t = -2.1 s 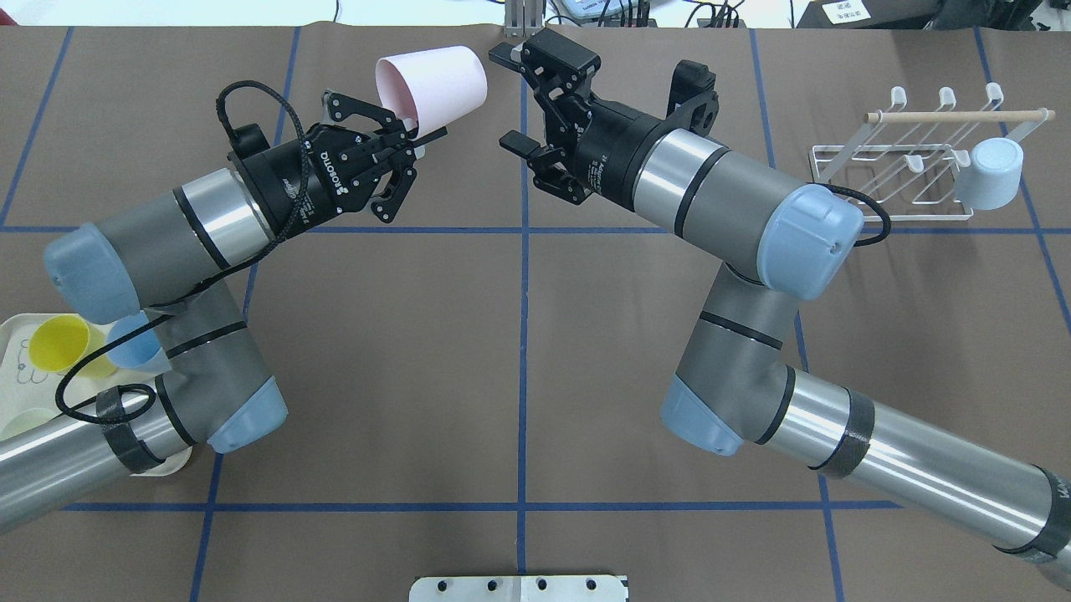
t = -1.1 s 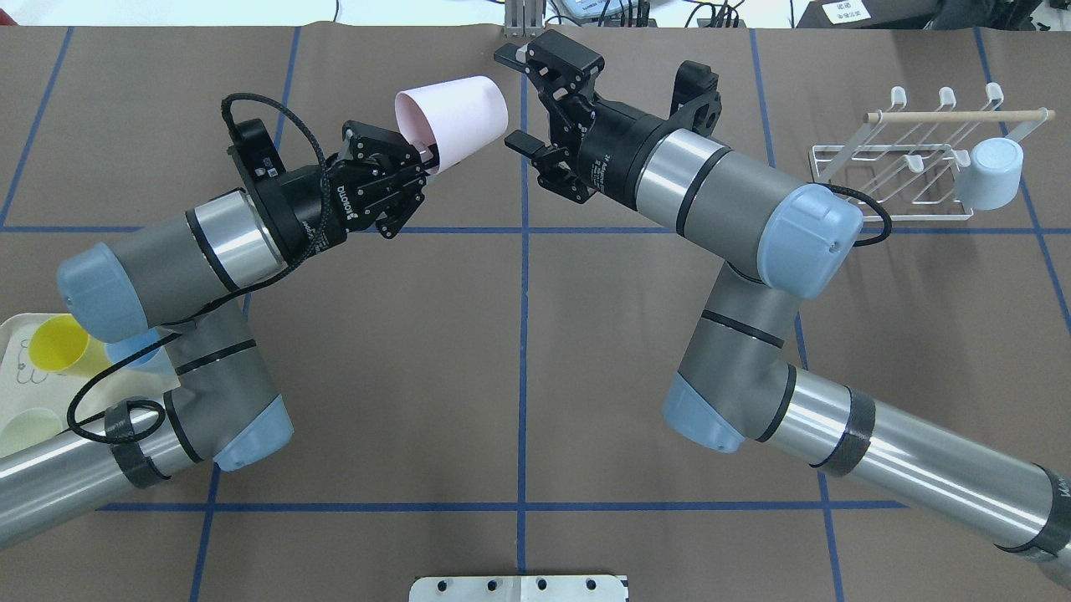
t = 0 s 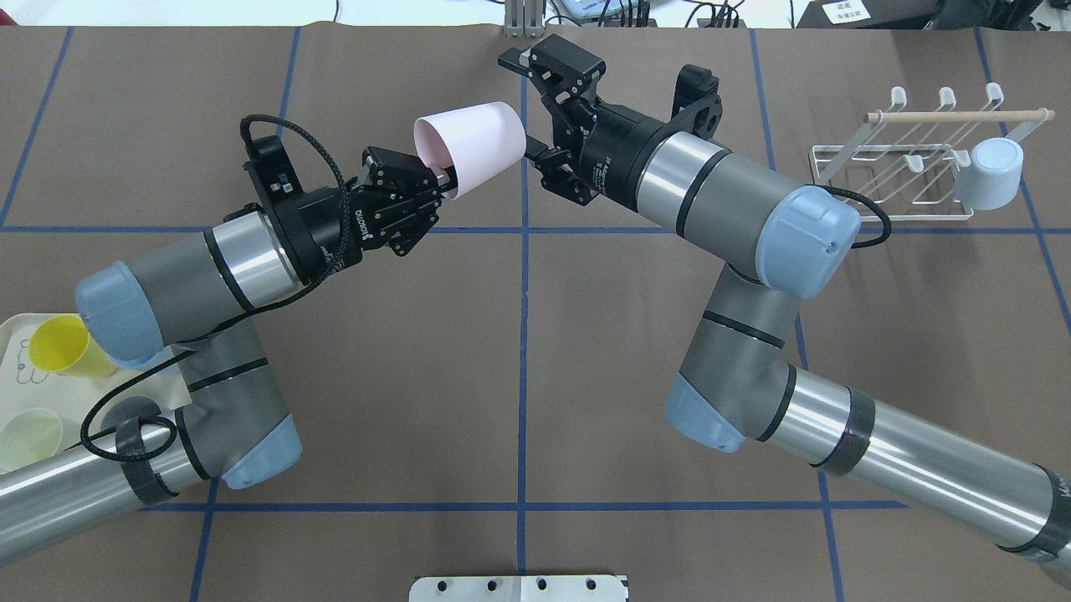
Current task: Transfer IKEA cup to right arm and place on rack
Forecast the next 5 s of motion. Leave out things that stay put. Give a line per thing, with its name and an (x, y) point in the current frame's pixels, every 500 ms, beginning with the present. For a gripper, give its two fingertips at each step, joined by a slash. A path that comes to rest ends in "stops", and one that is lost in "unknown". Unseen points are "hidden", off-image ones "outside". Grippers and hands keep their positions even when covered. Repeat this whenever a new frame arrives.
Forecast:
pink cup: (470, 146) (476, 145) (482, 145) (488, 144) (492, 143) (498, 142) (501, 142) (501, 143) (502, 143) (503, 141) (522, 125)
robot's left gripper: (471, 173)/(470, 171) (475, 173)/(475, 171) (480, 173)/(480, 171) (486, 171)/(486, 169) (489, 173)/(489, 171) (498, 169)/(498, 167) (500, 169)/(500, 167) (500, 170)/(500, 168) (505, 170)/(505, 168) (504, 177)/(505, 157) (490, 198)/(489, 140)

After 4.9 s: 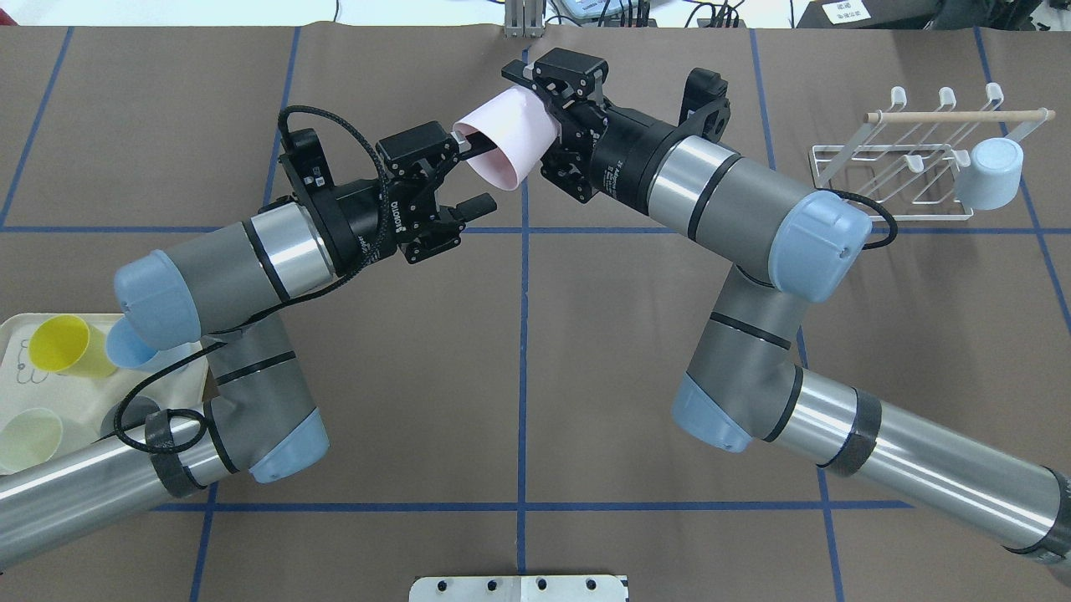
pink cup: (507, 137) (567, 89) (627, 40) (699, 30) (794, 42) (906, 64) (982, 90) (971, 115) (967, 128) (975, 128) (977, 130)
robot's left gripper: (493, 195)/(493, 142) (480, 202)/(479, 142) (464, 199)/(465, 141) (407, 192)/(422, 149) (310, 179)/(348, 147) (218, 179)/(263, 156) (200, 181)/(247, 160) stops
robot's right gripper: (508, 70)/(514, 123) (550, 27)/(553, 82) outside/(641, 29) outside/(724, 5) outside (903, 13)/(959, 24) (972, 38)/(1032, 49) (960, 65)/(1015, 78) (955, 86)/(1007, 97) (964, 82)/(1017, 93) (966, 86)/(1018, 96)

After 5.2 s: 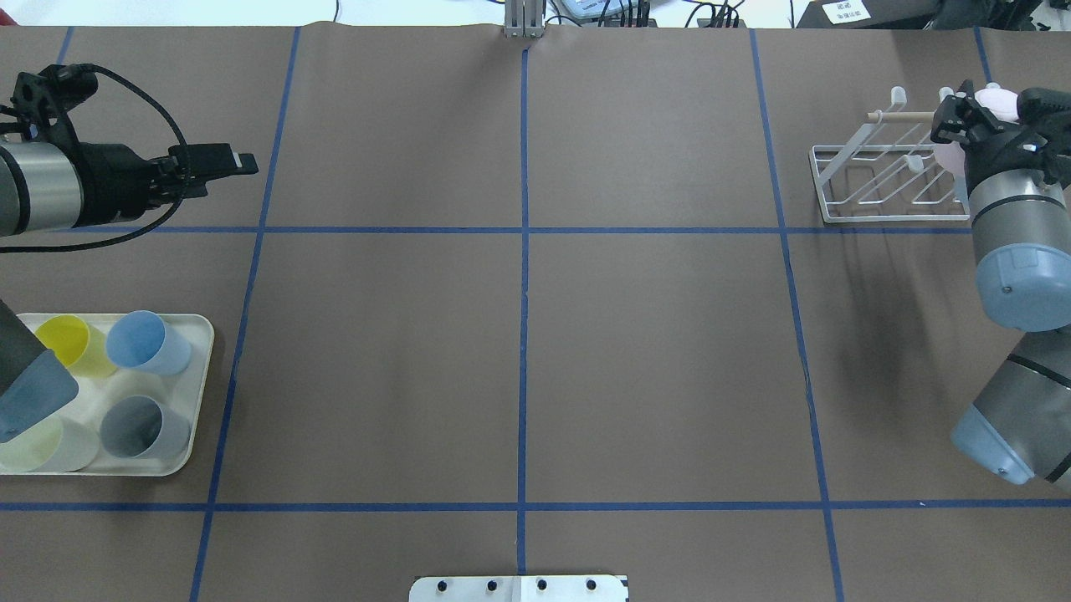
pink cup: (977, 130) (982, 131) (977, 134) (972, 136) (967, 137) (961, 141) (956, 144) (952, 147) (951, 151) (949, 159) (946, 168)
robot's right gripper: (966, 87)/(1019, 97) (970, 87)/(1023, 96) (966, 92)/(1019, 100) (960, 93)/(1013, 101) (955, 96)/(1007, 105) (950, 99)/(1001, 108) (947, 103)/(998, 112) (943, 106)/(994, 115) (940, 110)/(989, 119) (946, 115)/(996, 124) (950, 116)/(1001, 125)

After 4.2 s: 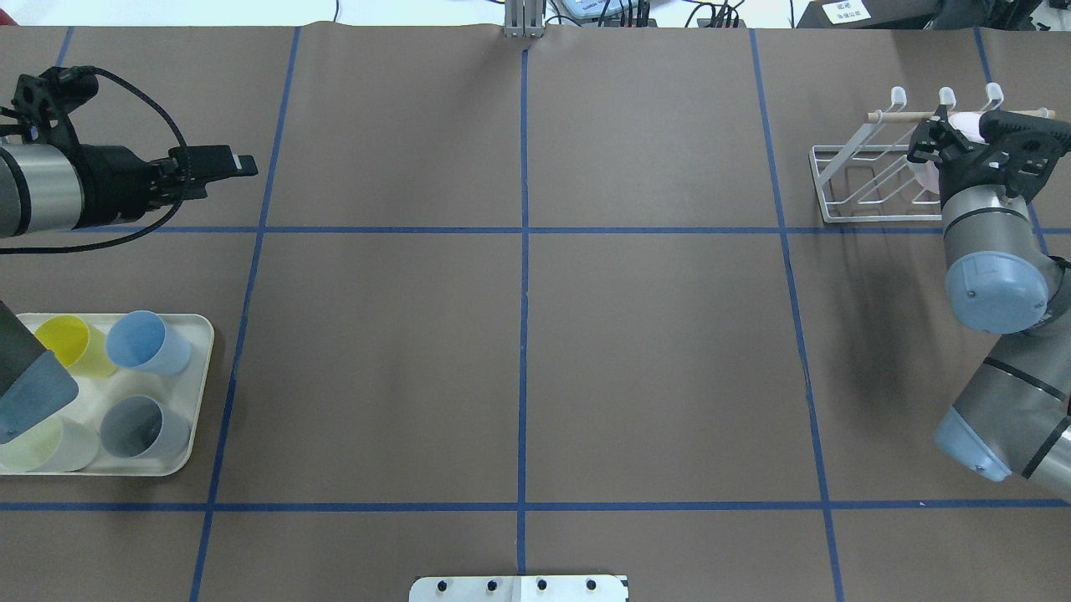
pink cup: (951, 152) (948, 162) (945, 171) (942, 179) (942, 179) (942, 179) (942, 179) (942, 179) hidden hidden hidden
robot's left gripper: (206, 187)/(253, 166) (208, 185)/(254, 164) (208, 185)/(254, 165) (208, 186)/(254, 165) (207, 187)/(254, 166) (174, 201)/(222, 184) (11, 238)/(64, 230) outside outside outside outside/(17, 424)
robot's right gripper: (941, 112)/(991, 121) (948, 115)/(998, 124) (951, 116)/(1002, 125) (947, 109)/(1019, 123) (968, 87)/(1040, 103) (989, 61)/(1060, 80) (941, 67)/(995, 97) (874, 75)/(908, 120) (824, 97)/(854, 146) (794, 104)/(823, 154) (786, 104)/(815, 155)

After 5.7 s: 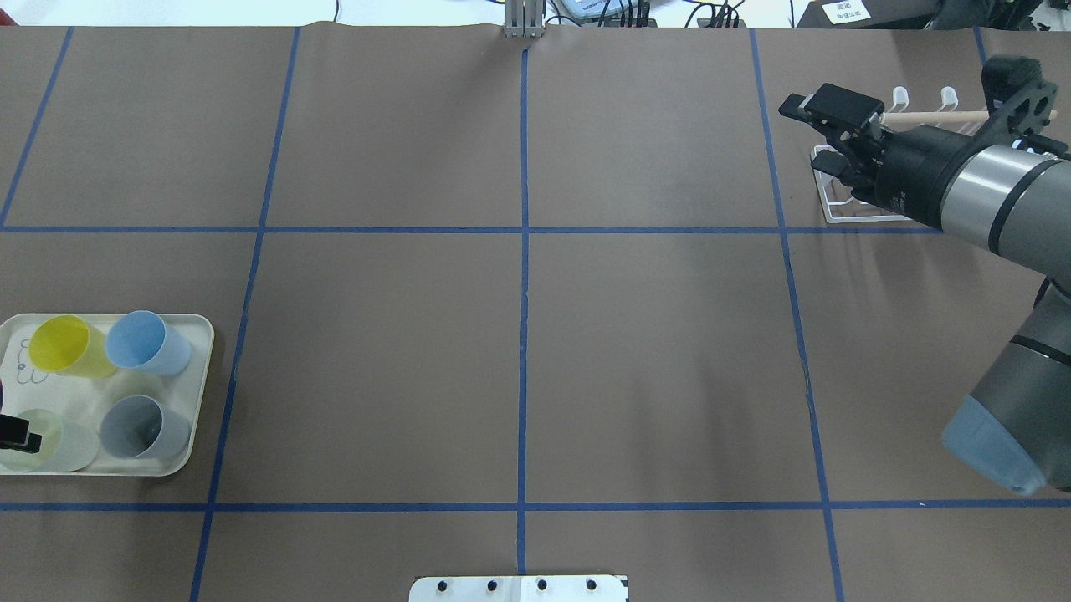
pale greenish-white cup: (47, 440) (33, 433) (18, 426) (10, 421) hidden (42, 221) (160, 153) (247, 96) (269, 47) (296, 36) (346, 66)
robot's left gripper: outside/(37, 442) outside/(42, 452) (10, 444)/(13, 443) outside outside outside (129, 171)/(131, 169) (236, 131)/(237, 129) (269, 78)/(269, 75) (284, 65)/(283, 62) (352, 105)/(350, 102)
robot's right gripper: (784, 106)/(813, 156) (784, 107)/(813, 157) (784, 107)/(813, 157) (778, 114)/(808, 163) (767, 126)/(798, 174) (754, 133)/(785, 179) (698, 123)/(727, 176) (583, 114)/(609, 178) (471, 101)/(496, 175) (447, 67)/(466, 152) (450, 56)/(464, 144)

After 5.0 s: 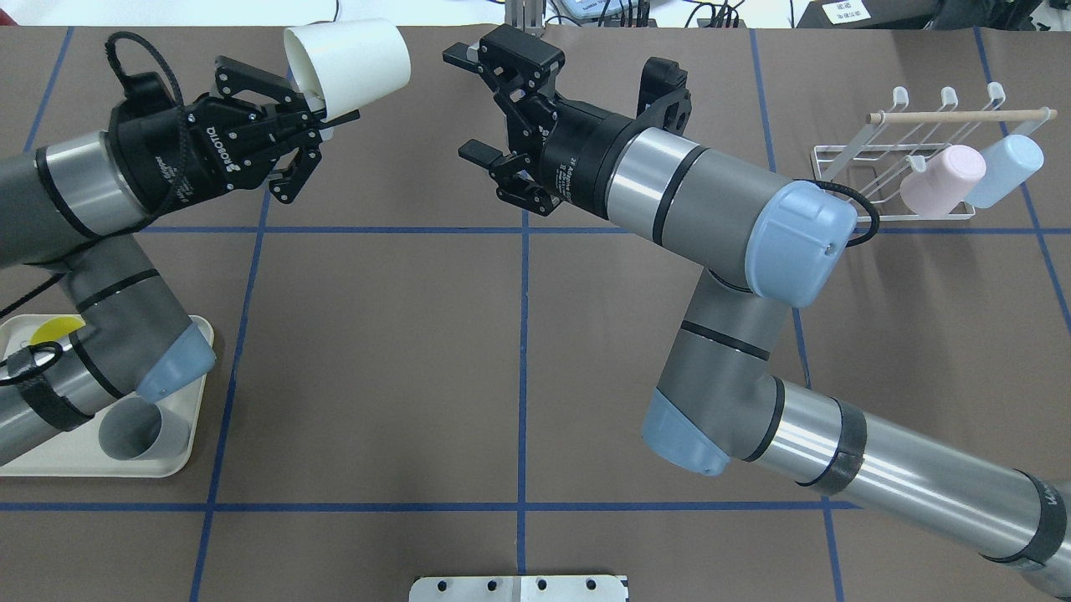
pale greenish-white cup: (348, 67) (388, 83) (412, 100) (432, 112) (444, 116) (451, 121) (454, 126) (457, 124) (460, 121) (476, 115) (536, 88)
robot's left gripper: (354, 106)/(353, 103) (399, 125)/(398, 122) (418, 139)/(417, 136) (441, 150)/(440, 147) (450, 152)/(449, 149) (455, 157)/(455, 153) (459, 163)/(459, 160) (466, 160)/(465, 157) (477, 184)/(468, 150) (465, 213)/(444, 140) (462, 213)/(441, 141)
robot's right gripper: (450, 56)/(464, 143) (455, 58)/(472, 141) (456, 48)/(472, 131) (458, 53)/(475, 133) (459, 56)/(475, 136) (457, 56)/(474, 136) (458, 55)/(474, 135) (455, 62)/(469, 129) (459, 62)/(470, 121) (477, 56)/(486, 115) (539, 32)/(545, 88)

